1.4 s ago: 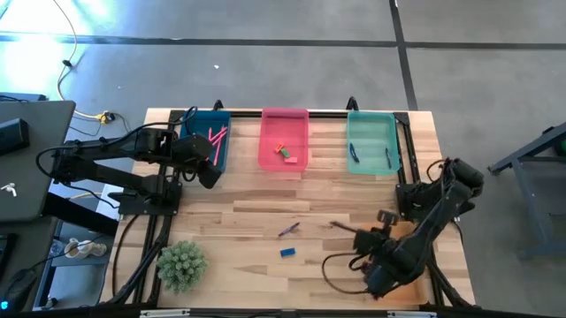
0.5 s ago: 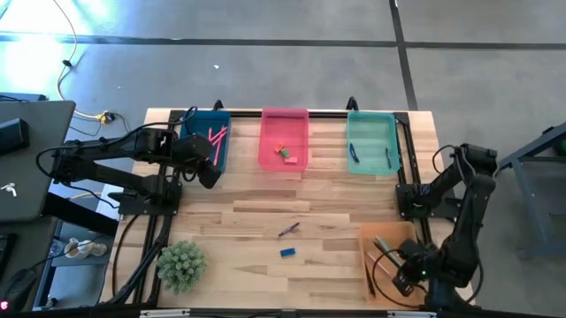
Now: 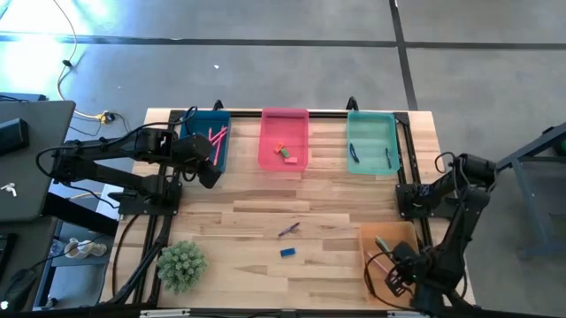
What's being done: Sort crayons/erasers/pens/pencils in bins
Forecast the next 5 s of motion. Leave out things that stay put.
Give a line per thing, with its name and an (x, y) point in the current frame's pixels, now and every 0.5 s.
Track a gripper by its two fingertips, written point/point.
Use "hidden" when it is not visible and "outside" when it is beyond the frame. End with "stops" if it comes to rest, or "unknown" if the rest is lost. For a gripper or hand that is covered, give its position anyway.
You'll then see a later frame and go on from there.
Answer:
robot's left gripper: (211, 166)/(216, 170) (211, 164)/(216, 171) (226, 160)/(232, 170) (246, 165)/(250, 177) (261, 172)/(266, 183) (274, 184)/(279, 195) (276, 206)/(282, 216) (279, 223)/(285, 233) (282, 225)/(287, 236) (280, 225)/(286, 235) (284, 228)/(285, 231)
robot's right gripper: (401, 273)/(402, 273) (391, 274)/(397, 270) (371, 269)/(379, 266) (357, 236)/(364, 233) (352, 200)/(359, 195) (362, 165)/(369, 159) (370, 147)/(378, 141) (371, 143)/(379, 138) (371, 143)/(379, 138) (371, 144)/(378, 140) (371, 149)/(378, 143)

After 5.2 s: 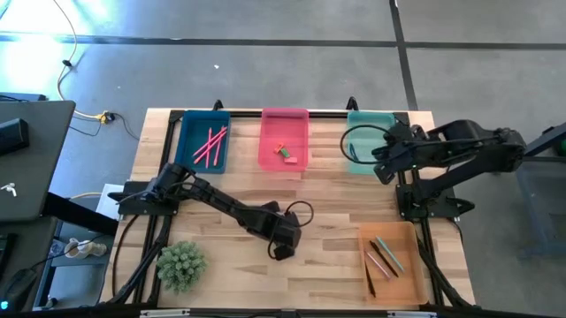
purple crayon: hidden hidden (329, 234) (346, 223) (348, 198) (348, 178) (348, 171) (347, 170) (350, 160) hidden hidden
robot's left gripper: (284, 230)/(285, 231) (290, 234)/(290, 234) (322, 239)/(322, 239) (344, 226)/(344, 226) (346, 205)/(346, 205) (346, 185)/(346, 185) (346, 177)/(346, 177) (346, 176)/(345, 176) (348, 169)/(345, 173) (341, 158)/(340, 162) (330, 147)/(331, 150)
robot's right gripper: (375, 156)/(381, 150) (387, 165)/(391, 159) (385, 176)/(388, 170) (376, 182)/(375, 175) (368, 178)/(367, 169) (358, 173)/(359, 162) (344, 168)/(348, 158) (344, 165)/(345, 163) (350, 163)/(350, 162) (370, 143)/(370, 143) (374, 117)/(375, 116)

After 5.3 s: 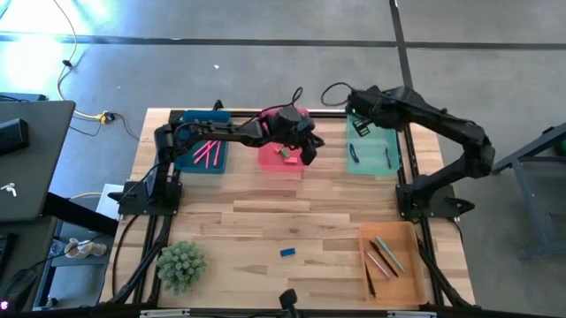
purple crayon: hidden (374, 119) (371, 135) (368, 151) (361, 156) (358, 155) (357, 155) (357, 155) hidden hidden hidden
robot's left gripper: (324, 143)/(325, 145) (310, 127)/(311, 129) (301, 122)/(302, 124) (295, 134)/(296, 135) (292, 144)/(294, 146) (290, 162)/(294, 170) (291, 189)/(293, 199) (286, 210)/(287, 222) (285, 222)/(287, 234) (285, 231)/(288, 243) (287, 243)/(288, 256)
robot's right gripper: (380, 111)/(381, 111) (371, 115)/(371, 115) (369, 131)/(369, 131) (364, 148)/(365, 148) (364, 151)/(368, 149) (365, 143)/(371, 140) (359, 145)/(365, 143) (358, 160)/(364, 157) (357, 166)/(362, 163) stops

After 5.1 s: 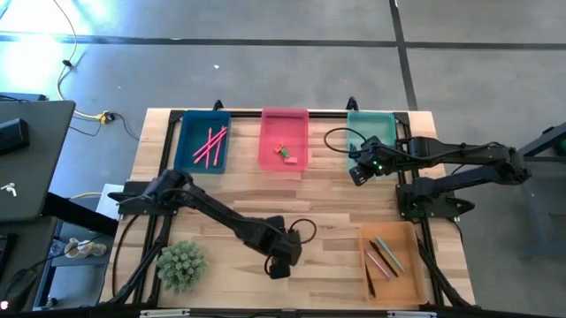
robot's left gripper: (286, 243)/(287, 257) (289, 242)/(291, 256) (288, 245)/(289, 258) (287, 245)/(288, 253) (289, 251)/(289, 253) (299, 235)/(299, 238) (304, 165)/(305, 167) (286, 141)/(287, 142) (286, 151)/(287, 152) (285, 149)/(290, 155) (293, 119)/(297, 126)
robot's right gripper: (356, 169)/(362, 166) (356, 169)/(362, 166) (356, 169)/(362, 166) (356, 169)/(362, 166) (358, 167)/(363, 165) (360, 167)/(365, 164) (360, 168)/(365, 164) (360, 167)/(365, 164) (362, 166)/(367, 162) (363, 165)/(368, 161) (355, 156)/(359, 151)

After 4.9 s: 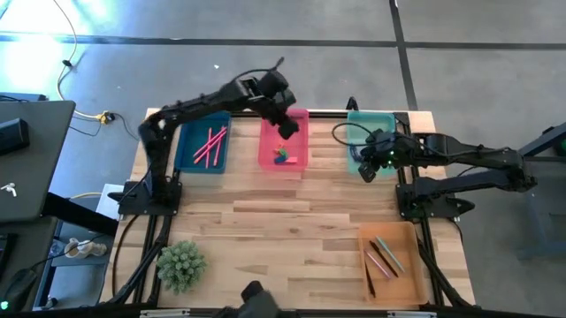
robot's left gripper: (293, 127)/(298, 133) (287, 117)/(290, 125) (259, 148)/(259, 156) (236, 164)/(235, 171) (223, 175)/(223, 175) (217, 176)/(217, 176) (222, 176)/(222, 176) stops
robot's right gripper: (357, 159)/(361, 155) (347, 144)/(351, 139) (346, 132)/(350, 128) (347, 128)/(351, 125) (344, 130)/(348, 127) (342, 131)/(347, 128) (369, 131)/(373, 126) (377, 143)/(380, 139) (362, 159)/(364, 155) (356, 167)/(357, 163) (356, 168)/(357, 163)

